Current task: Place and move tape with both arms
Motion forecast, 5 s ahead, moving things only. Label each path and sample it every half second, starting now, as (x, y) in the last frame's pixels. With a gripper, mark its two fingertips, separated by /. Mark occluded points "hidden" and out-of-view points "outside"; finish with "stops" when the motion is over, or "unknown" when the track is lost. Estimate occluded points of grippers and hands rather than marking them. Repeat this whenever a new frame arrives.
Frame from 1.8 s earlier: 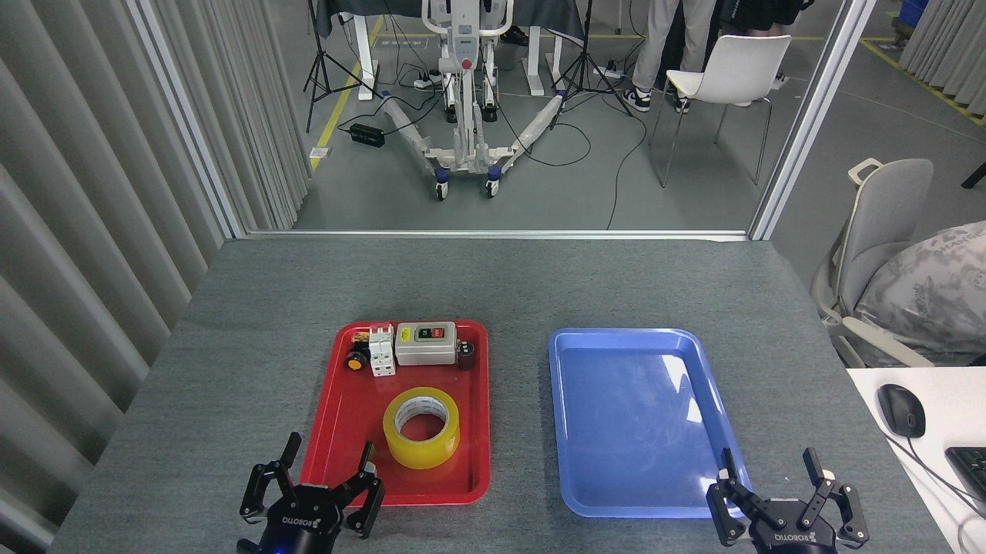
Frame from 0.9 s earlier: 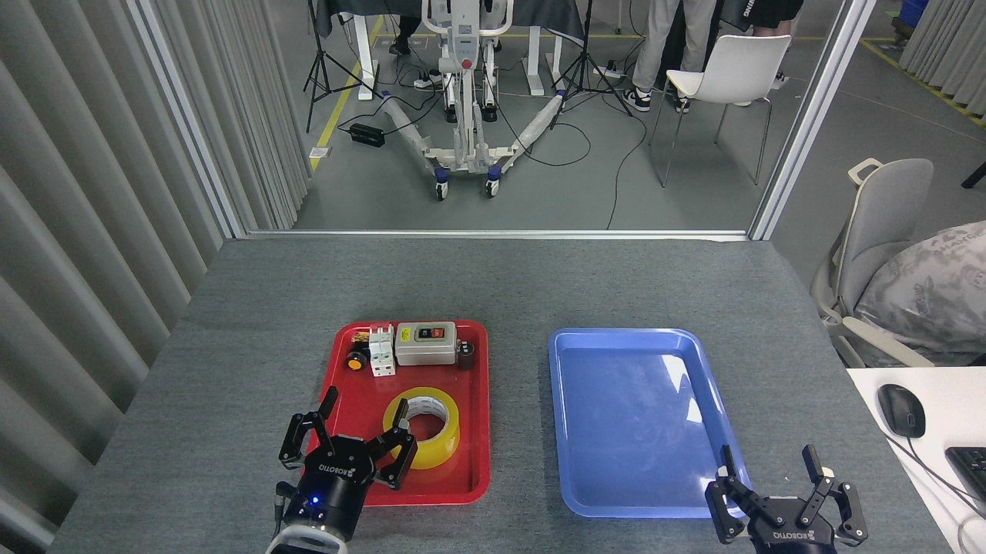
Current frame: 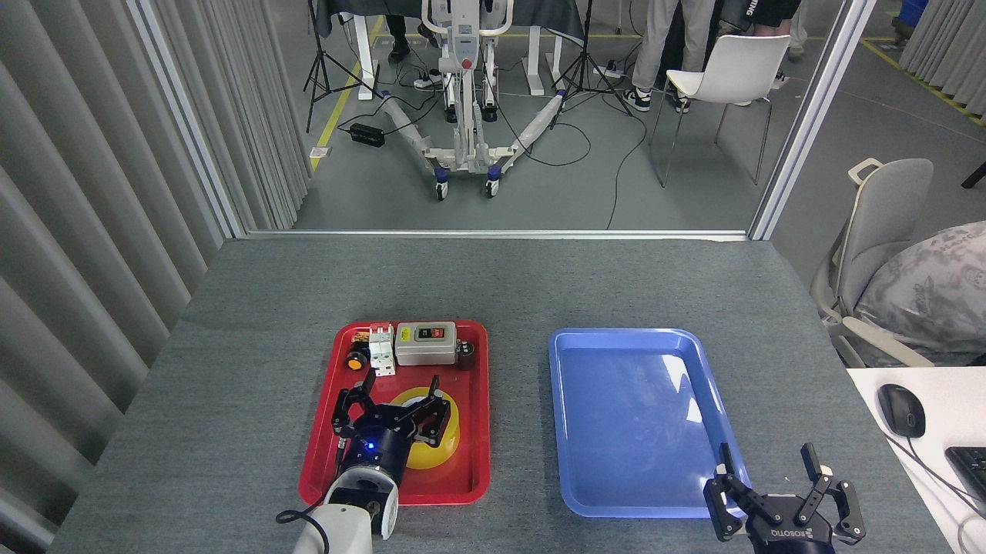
yellow tape roll: (421, 428) (421, 428) (421, 428) (421, 428) (421, 428) (421, 428) (421, 428) (421, 428) (419, 424) (437, 418) (465, 457)
robot's left gripper: (379, 366)/(437, 372) (380, 373)/(435, 374) (369, 413)/(424, 412) (367, 416)/(422, 415) (374, 405)/(429, 402) (379, 414)/(433, 411) (368, 421)/(412, 419) (378, 421)/(406, 420) (386, 415)/(396, 415) (414, 402)/(414, 402) (451, 454)/(451, 454)

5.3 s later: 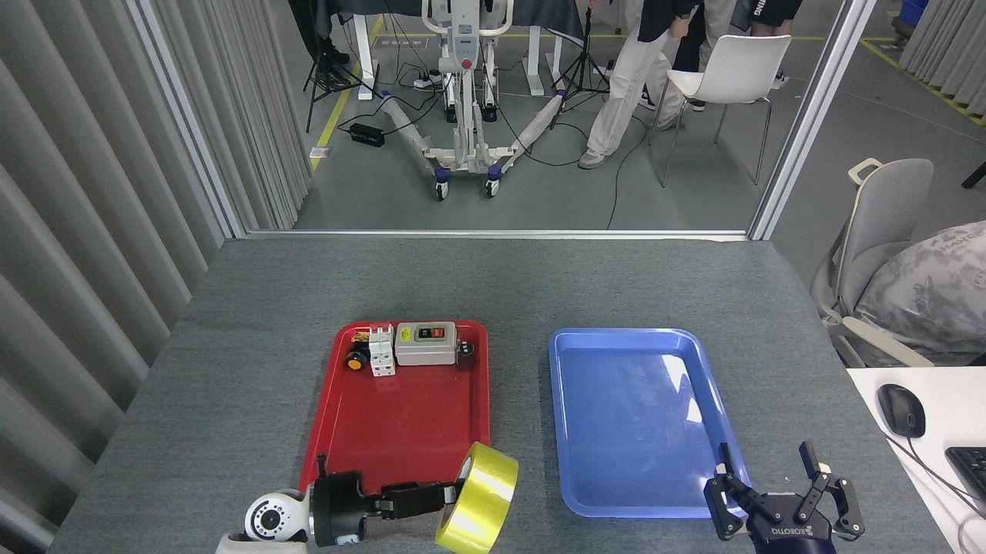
yellow tape roll: (478, 499) (490, 494) (489, 495) (482, 487) (477, 481) (474, 480) (470, 479) (467, 480) (470, 483) (540, 463) (621, 403)
robot's left gripper: (473, 484)/(473, 484) (485, 481)/(485, 481) (485, 484)/(485, 484) (479, 476)/(479, 476) (475, 470)/(475, 470) (475, 470)/(475, 470) (474, 471)/(474, 471) (468, 485)/(471, 486) (464, 482)/(466, 483) (432, 464)/(432, 463) (351, 419)/(383, 420)
robot's right gripper: (797, 444)/(722, 447) (719, 440)/(664, 473) (603, 452)/(572, 510) (545, 427)/(516, 481) (519, 414)/(490, 468) (489, 416)/(472, 446) (474, 429)/(466, 444) (474, 430)/(466, 444) (477, 433)/(469, 448) (549, 416)/(542, 429) (635, 375)/(626, 382)

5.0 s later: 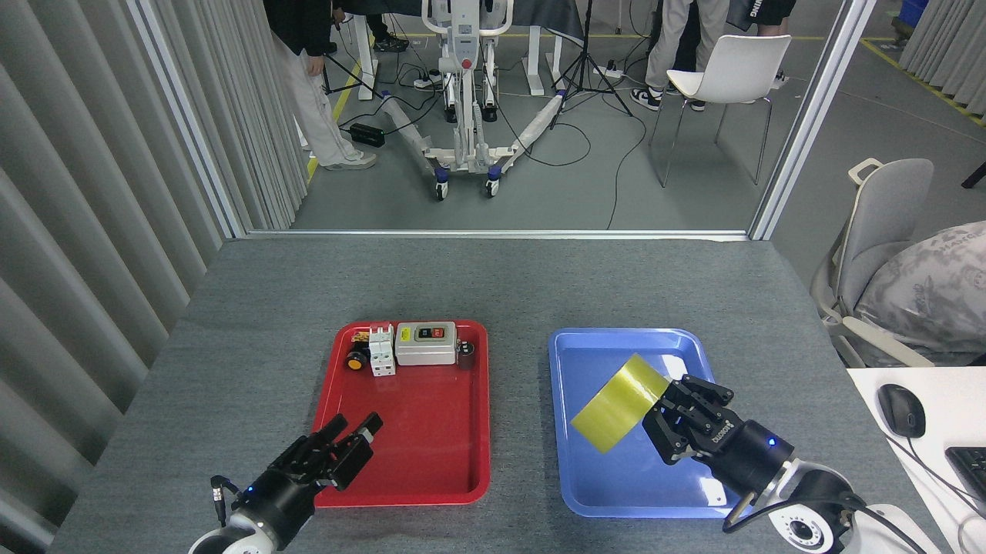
yellow tape roll: (621, 403) (668, 414) (684, 422) (663, 425) (642, 424) (635, 419) stops
robot's left gripper: (352, 419)/(384, 420) (290, 385)/(352, 371) (315, 379)/(375, 384) (304, 394)/(367, 403) (301, 413)/(366, 431) (292, 428)/(358, 443) (298, 427)/(363, 441) (316, 449)/(381, 453) (315, 450)/(381, 454) (307, 448)/(374, 451) (305, 445)/(371, 447)
robot's right gripper: (634, 375)/(626, 382) (698, 411)/(685, 411) (718, 428)/(703, 425) (702, 432)/(678, 427) (680, 426)/(657, 421) (693, 395)/(652, 390) (791, 328)/(724, 331) (794, 410)/(721, 414) (805, 444)/(731, 449) (796, 458)/(722, 460) (787, 460)/(714, 464)

